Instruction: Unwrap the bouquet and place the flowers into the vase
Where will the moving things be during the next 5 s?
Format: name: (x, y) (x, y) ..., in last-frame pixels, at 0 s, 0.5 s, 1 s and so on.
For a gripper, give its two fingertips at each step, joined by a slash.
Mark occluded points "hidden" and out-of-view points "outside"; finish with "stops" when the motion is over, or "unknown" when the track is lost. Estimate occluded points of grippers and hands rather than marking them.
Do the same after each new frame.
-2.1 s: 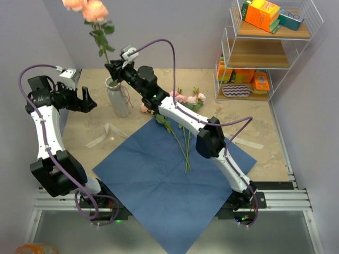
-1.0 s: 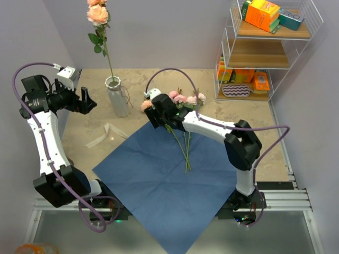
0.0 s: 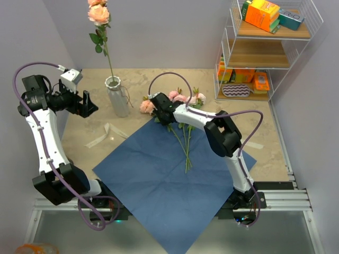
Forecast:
peach rose stem with yellow bud: (163, 123) (147, 81) (136, 62) (124, 44) (113, 29) (111, 34) (110, 46) (114, 74) (117, 76) stops
robot's left gripper: (83, 99)/(98, 107) (84, 94)/(98, 102) (75, 87)/(92, 92) (77, 89)/(93, 94) (78, 91)/(94, 95) (79, 91)/(94, 96) (79, 89)/(95, 94) (79, 88)/(95, 93) (78, 88)/(94, 93) (75, 87)/(92, 91) (75, 87)/(92, 93)
robot's right gripper: (166, 122)/(166, 122) (152, 87)/(152, 86) (143, 34)/(143, 34) (114, 39)/(114, 39) (115, 28)/(115, 28) (113, 35)/(113, 35) (108, 52)/(110, 50) (110, 81)/(124, 69) (162, 98)/(180, 92) (188, 123)/(193, 123) (190, 128)/(198, 128)

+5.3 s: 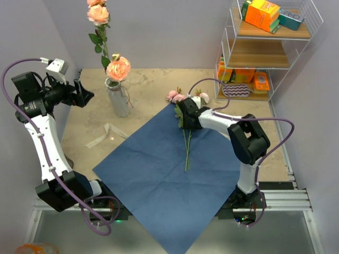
peach rose stem with yellow bud: (117, 76) (117, 76) (117, 76) (117, 76) (117, 76) (117, 76) (117, 76) (117, 70) (118, 67) (121, 64) (125, 60)
pale pink rose stem: (194, 119) (194, 117) (193, 103) (183, 36) (131, 36) (78, 38) (81, 34) (87, 38) (91, 38) (95, 41) (97, 61)
robot's left gripper: (76, 88)/(93, 93) (77, 89)/(94, 95) (77, 88)/(94, 94) (71, 86)/(90, 89) (69, 87)/(88, 90) (69, 90)/(87, 92) (68, 93)/(85, 94) (63, 94)/(79, 94) (55, 96)/(71, 95) (58, 95)/(74, 96) (61, 94)/(76, 96)
robot's right gripper: (188, 127)/(196, 127) (189, 126)/(193, 126) (193, 114)/(194, 114) (182, 63)/(182, 63) (104, 51)/(104, 51) (77, 61)/(77, 61) (89, 51)/(89, 51) (93, 58)/(93, 58) (95, 59)/(95, 59) (100, 58)/(101, 58) (98, 80)/(111, 69)

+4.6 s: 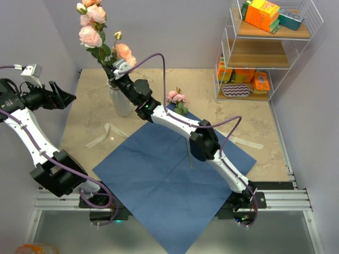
peach rose stem with yellow bud: (122, 63) (126, 61) (125, 70) stops
pale pink rose stem: (96, 42) (97, 65) stops
deep pink rose stem: (181, 117) (181, 117) (181, 117) (181, 117) (181, 117) (181, 117) (163, 106) (126, 83) (89, 61) (79, 41) (88, 43)
robot's right gripper: (102, 66)/(104, 64) (100, 84)/(113, 72) (131, 94)/(149, 81) (173, 112)/(188, 108) (176, 121)/(189, 118) (181, 120)/(181, 120) (177, 92)/(177, 92) (121, 50)/(121, 50) (84, 72)/(84, 72) (85, 47)/(85, 47) (93, 51)/(93, 51)

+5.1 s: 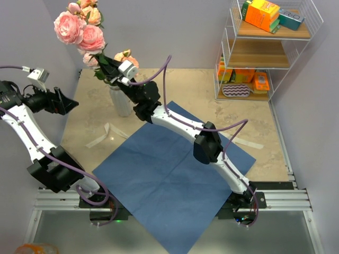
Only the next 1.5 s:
deep pink rose stem: (88, 43) (95, 56) (102, 70) (105, 75)
robot's right gripper: (93, 53)/(93, 53) (96, 62)/(100, 59) (98, 67)/(117, 54) (132, 84)/(152, 74)

